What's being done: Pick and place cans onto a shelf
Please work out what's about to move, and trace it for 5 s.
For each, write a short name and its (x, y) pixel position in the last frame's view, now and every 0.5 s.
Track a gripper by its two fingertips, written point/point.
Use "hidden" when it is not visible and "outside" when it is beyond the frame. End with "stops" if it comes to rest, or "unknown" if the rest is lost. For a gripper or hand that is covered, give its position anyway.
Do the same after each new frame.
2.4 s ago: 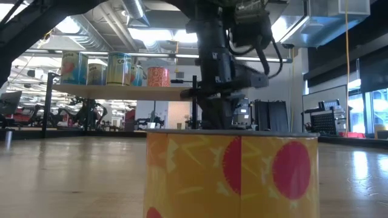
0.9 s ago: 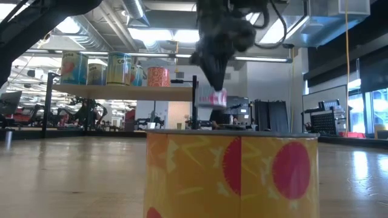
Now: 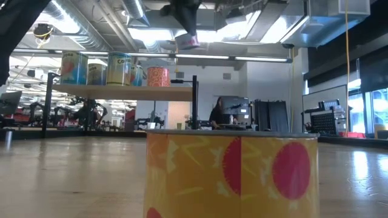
small pink and silver can: (187, 41) (184, 69) (183, 77) (183, 85) stops
robot's left gripper: (195, 35)/(195, 35) (190, 62)/(190, 62) (191, 79)/(191, 79) (190, 79)/(191, 79) (193, 77)/(194, 77) (180, 79)/(180, 79) (179, 80)/(179, 80) (183, 87)/(183, 87) (184, 89)/(184, 89) (186, 88)/(186, 88) (178, 88)/(178, 88)

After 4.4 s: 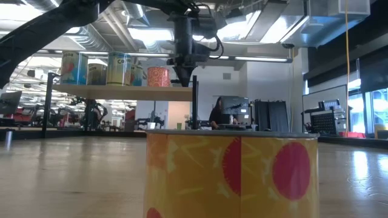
robot's left gripper: (187, 88)/(187, 88) (179, 88)/(179, 88) (181, 88)/(181, 88) (192, 58)/(192, 58) (179, 1)/(179, 1) outside outside outside outside outside outside
robot's right gripper: outside outside outside outside outside outside outside outside outside (266, 6)/(257, 26) (242, 28)/(235, 54)

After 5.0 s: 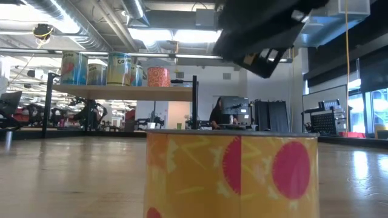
yellow can with red dots: (232, 178) (227, 179) (223, 180) (217, 153) (207, 82) (200, 56) (194, 58) (188, 61) (184, 70) (183, 78) (182, 81)
robot's left gripper: outside outside outside outside outside outside outside outside (138, 1)/(138, 1) stops
robot's right gripper: (242, 28)/(235, 54) (252, 98)/(245, 109) (250, 141)/(244, 148) (248, 205)/(248, 205) (214, 94)/(214, 95) (205, 24)/(205, 24) (192, 39)/(192, 39) (187, 56)/(188, 56) (184, 65)/(184, 65) (181, 74)/(181, 74) (185, 78)/(186, 78)

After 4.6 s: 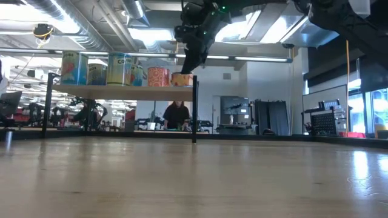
robot's left gripper: (138, 1)/(138, 1) (138, 1)/(138, 1) (137, 1)/(137, 1) outside outside outside outside outside outside outside (68, 6)/(68, 6)
robot's right gripper: (182, 75)/(182, 75) (185, 78)/(186, 78) (186, 75)/(186, 76) (199, 38)/(199, 38) outside outside outside outside outside outside outside

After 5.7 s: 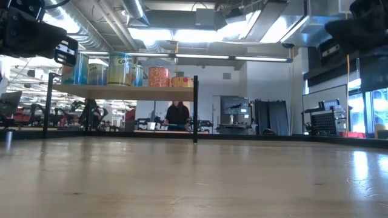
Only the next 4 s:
robot's right gripper: (328, 25)/(327, 25) (320, 48)/(319, 49) (311, 68)/(310, 69) stops

